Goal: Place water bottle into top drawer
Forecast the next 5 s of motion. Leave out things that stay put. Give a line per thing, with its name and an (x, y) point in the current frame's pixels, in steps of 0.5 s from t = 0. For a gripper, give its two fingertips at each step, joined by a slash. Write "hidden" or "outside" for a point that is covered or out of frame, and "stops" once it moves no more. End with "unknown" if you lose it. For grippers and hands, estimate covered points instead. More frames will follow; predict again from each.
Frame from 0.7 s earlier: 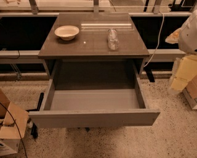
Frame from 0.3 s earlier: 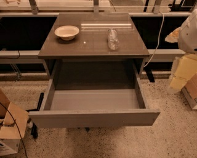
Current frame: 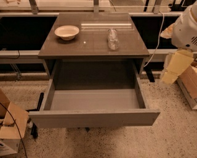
clear plastic water bottle: (113, 39) (113, 39) (113, 39) (113, 39) (113, 39) (113, 39) (113, 39) (113, 39) (113, 39) (113, 38) (114, 35)
robot gripper with yellow fingers: (163, 85)/(161, 35) (153, 77)/(154, 31) (136, 71)/(145, 32) (119, 63)/(135, 34) (114, 58)/(130, 33) (111, 55)/(128, 33) (108, 53)/(125, 33) (105, 49)/(121, 32) (102, 47)/(118, 33) (104, 45)/(115, 34) (109, 42)/(116, 34)

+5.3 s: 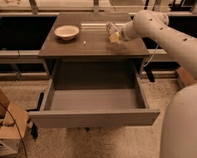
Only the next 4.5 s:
clear plastic water bottle: (115, 32) (115, 29) (111, 42) (108, 57) (106, 62) (104, 69) (102, 84) (101, 94) (99, 98) (98, 97)
robot gripper with yellow fingers: (110, 39)/(117, 32) (113, 37)/(120, 29) (114, 51)/(120, 40) (117, 66)/(120, 54) (116, 71)/(119, 58) (113, 78)/(115, 65) (111, 91)/(113, 79) (109, 101)/(112, 90) (106, 105)/(110, 93) (105, 107)/(108, 92)

